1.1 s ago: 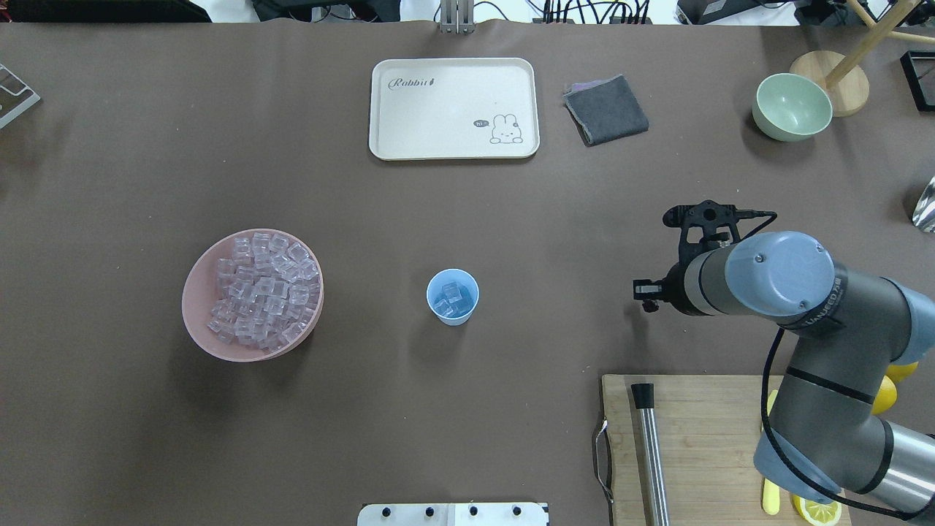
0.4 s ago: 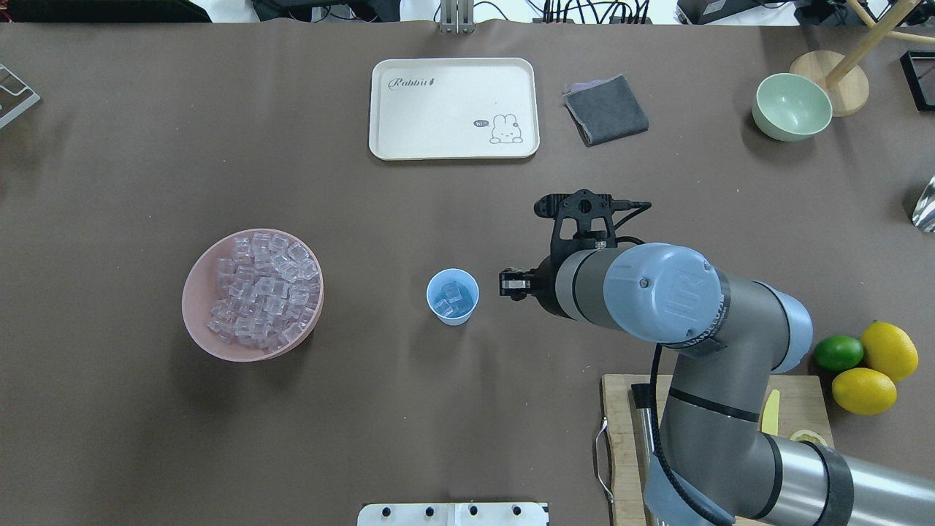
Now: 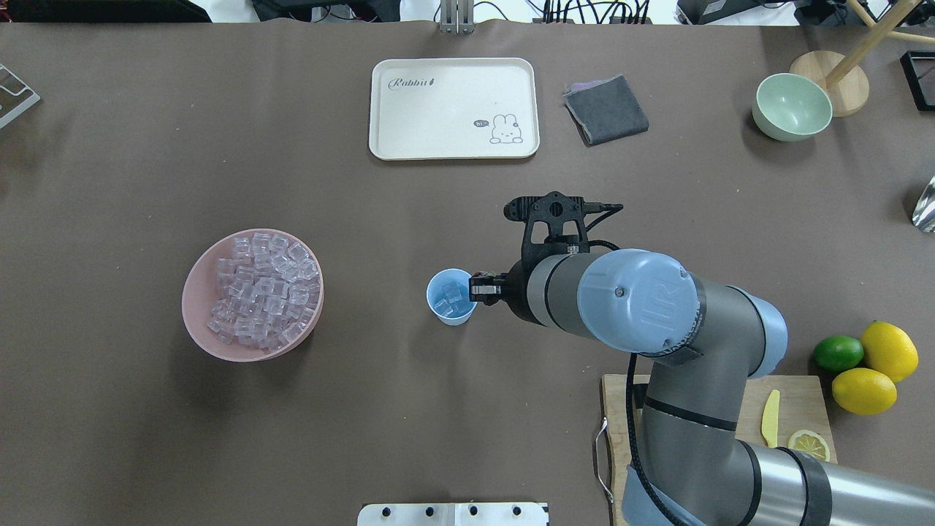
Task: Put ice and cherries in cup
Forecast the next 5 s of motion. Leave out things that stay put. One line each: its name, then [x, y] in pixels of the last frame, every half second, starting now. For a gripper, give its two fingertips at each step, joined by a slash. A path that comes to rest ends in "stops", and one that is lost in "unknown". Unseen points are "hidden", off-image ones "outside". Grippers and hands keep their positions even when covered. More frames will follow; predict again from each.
dark cherries: [489, 297] [464, 296] [448, 297] [450, 302] stops
robot's right gripper: [481, 285]/[483, 284] [451, 281]/[453, 281] [452, 283]/[454, 283] [442, 290]/[464, 288] [424, 300]/[485, 293] [466, 290]/[525, 284] [581, 231]/[639, 224] [747, 182]/[806, 160] outside outside outside

